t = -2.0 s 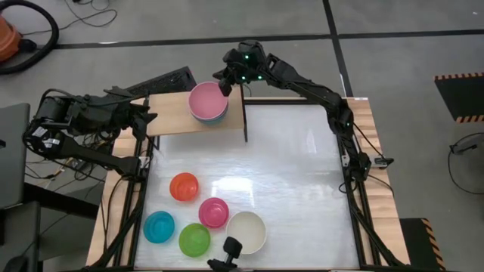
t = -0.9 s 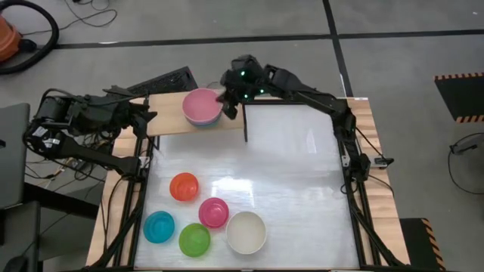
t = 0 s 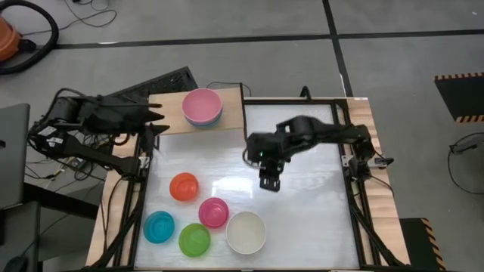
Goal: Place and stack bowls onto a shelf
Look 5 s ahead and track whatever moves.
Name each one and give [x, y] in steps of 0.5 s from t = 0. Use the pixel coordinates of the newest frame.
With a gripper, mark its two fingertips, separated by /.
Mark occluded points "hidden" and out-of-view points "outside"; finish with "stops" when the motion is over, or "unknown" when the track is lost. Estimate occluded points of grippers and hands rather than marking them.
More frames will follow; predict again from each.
large white bowl: [246, 233] [246, 233] [246, 233] [243, 232] [234, 205] [222, 138] [209, 89] [208, 97] [202, 101] stops
small orange bowl: [184, 187] [184, 187] [184, 187] [183, 186] [180, 183] [172, 177] stops
small magenta bowl: [213, 212] [213, 212] [213, 212] [210, 209] [203, 204] [200, 201] stops
robot's left gripper: [165, 118]/[169, 127] [157, 118]/[160, 127] [157, 120]/[160, 128] [157, 122]/[160, 131] [156, 121]/[159, 130] [156, 118]/[159, 126] [152, 109]/[158, 116] [148, 102]/[155, 108] [147, 100]/[154, 106] [148, 102]/[155, 107] [165, 131]/[172, 138]
robot's right gripper: [262, 177]/[264, 166] [255, 206]/[258, 193] [243, 218]/[246, 204] [241, 218]/[242, 206] [253, 208]/[253, 207] [235, 133]/[236, 133] [222, 78]/[223, 78] [218, 88]/[218, 88] [216, 88]/[218, 85] [213, 81]/[216, 75] [239, 78]/[242, 70]

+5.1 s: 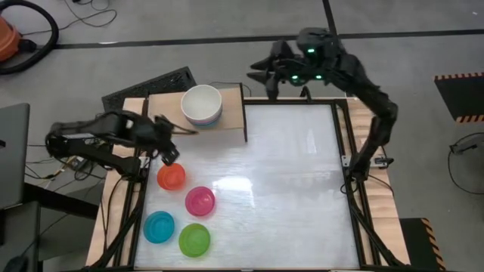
large pink bowl: [202, 107] [202, 107] [202, 107] [187, 105] [181, 104] stops
large light blue bowl: [203, 111] [203, 111] [203, 111] [188, 110] [183, 110] stops
large white bowl: [201, 104] [201, 104] [201, 104] [186, 102] [180, 101] stops
small orange bowl: [171, 176] [171, 176] [171, 176] [171, 176] [171, 176] [171, 176] [180, 179] [209, 177] [231, 172] [235, 174] [239, 176]
small magenta bowl: [200, 201] [200, 201] [200, 201] [200, 201] [200, 201] [200, 201] [203, 204] [211, 210] [216, 214] stops
robot's left gripper: [169, 140]/[175, 147] [169, 165]/[175, 170] [171, 169]/[178, 173] [171, 169]/[178, 173] [167, 166]/[173, 171] [165, 166]/[172, 171] [170, 178]/[178, 182] [214, 176]/[221, 179] [250, 175]/[254, 179] [226, 150]/[228, 158] [171, 113]/[175, 120]
robot's right gripper: [247, 74]/[250, 67] [252, 87]/[256, 80] [231, 113]/[234, 107] [207, 108]/[210, 101] [209, 97]/[212, 90] [225, 83]/[228, 76] [233, 94]/[235, 87] [252, 102]/[254, 95] [272, 108]/[275, 101] [287, 115]/[291, 109] [255, 147]/[259, 142]

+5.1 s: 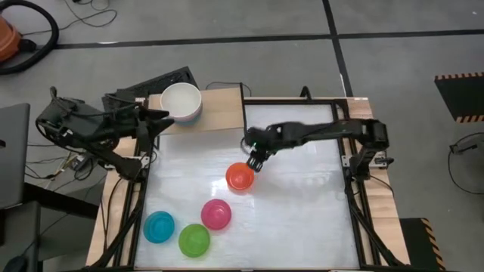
small orange bowl: [240, 176] [238, 178] [244, 179] [240, 150] [228, 110] [224, 104] [227, 104] [230, 104] stops
robot's left gripper: [170, 113]/[174, 119] [173, 117]/[178, 124] [173, 118]/[178, 125] [172, 117]/[178, 124] [171, 115]/[177, 122] [168, 112]/[175, 118] [167, 111]/[174, 118] [166, 108]/[173, 115] [164, 108]/[172, 115] [168, 122]/[174, 130] [168, 122]/[174, 129]
robot's right gripper: [252, 155]/[256, 149] [247, 170]/[250, 164] [249, 173]/[249, 173] [246, 148]/[246, 148] [234, 98]/[234, 98] [229, 95]/[229, 95] [234, 97]/[234, 97] [238, 96]/[238, 96] [235, 95]/[237, 93] [233, 95]/[238, 87] [227, 160]/[228, 149]

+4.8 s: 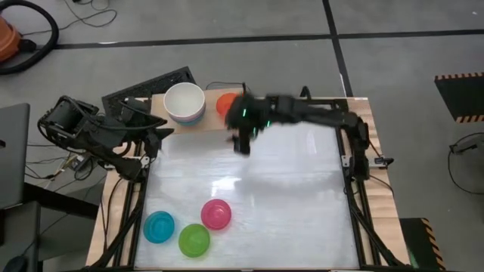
small magenta bowl: [216, 214] [216, 214] [216, 214] [221, 213] [229, 199] [234, 164] [228, 95] [225, 89] [232, 94] [232, 98] [232, 98]
robot's left gripper: [168, 122]/[174, 129] [168, 122]/[174, 129] [168, 121]/[174, 128] [167, 120]/[174, 126] [167, 119]/[173, 125] [166, 116]/[173, 122] [165, 113]/[172, 120] [163, 110]/[171, 118] [163, 108]/[170, 115] stops
robot's right gripper: [227, 138]/[228, 128] [225, 177]/[225, 166] [220, 201]/[219, 190] [224, 208]/[223, 198] [232, 201]/[232, 201] [232, 153]/[232, 153] [233, 82]/[233, 81] [231, 80]/[232, 79] [237, 87]/[237, 86] stops

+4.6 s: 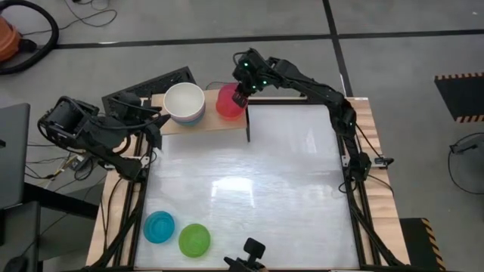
robot's left gripper: [163, 109]/[170, 115] [162, 107]/[170, 113] [162, 106]/[169, 112] [161, 104]/[169, 110] [161, 104]/[169, 110] [161, 104]/[169, 110] [161, 105]/[169, 110] [161, 105]/[169, 110] [161, 105]/[169, 110] [172, 140]/[179, 146] [167, 195]/[172, 203]
robot's right gripper: [236, 91]/[236, 91] [237, 89]/[237, 89] [234, 88]/[235, 87] [234, 89]/[234, 89] [233, 91]/[234, 90] [231, 93]/[232, 90] [229, 86]/[232, 80] [222, 78]/[222, 78] [217, 86]/[217, 86] [234, 54]/[235, 52] [252, 49]/[254, 46]

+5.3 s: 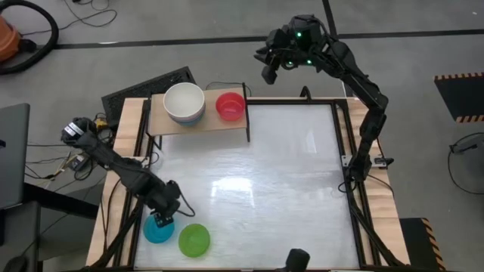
large pink bowl: [185, 104] [185, 104] [185, 104] [184, 100] [183, 93] [185, 90] [191, 94] [195, 94] [195, 92] hidden hidden
large light blue bowl: [186, 109] [186, 109] [186, 109] [186, 105] [186, 100] [187, 97] [192, 99] stops
large white bowl: [184, 101] [184, 101] [184, 101] [183, 97] [181, 89] [183, 86] [191, 90] [194, 90] [193, 88] hidden hidden
small teal bowl: [159, 227] [159, 225] [173, 212] [189, 181] [204, 139] [196, 103] [177, 81] [174, 79] [181, 83] [194, 82] [198, 81]
robot's left gripper: [161, 204]/[165, 215] [160, 205]/[162, 213] [166, 209]/[166, 209] [176, 167]/[176, 167] [190, 111]/[190, 111] [196, 117]/[196, 117] [152, 70]/[152, 70] [153, 74]/[153, 74] [162, 74]/[162, 74] [186, 74]/[186, 74] [184, 70]/[184, 70]
robot's right gripper: [254, 56]/[257, 52] [255, 59]/[258, 55] [255, 62]/[257, 58] [254, 70]/[256, 67] [235, 83]/[236, 79] [236, 73]/[238, 69] [228, 60]/[230, 56] [217, 68]/[218, 65] [218, 57]/[220, 53] [213, 71]/[217, 59] [217, 66]/[222, 53]

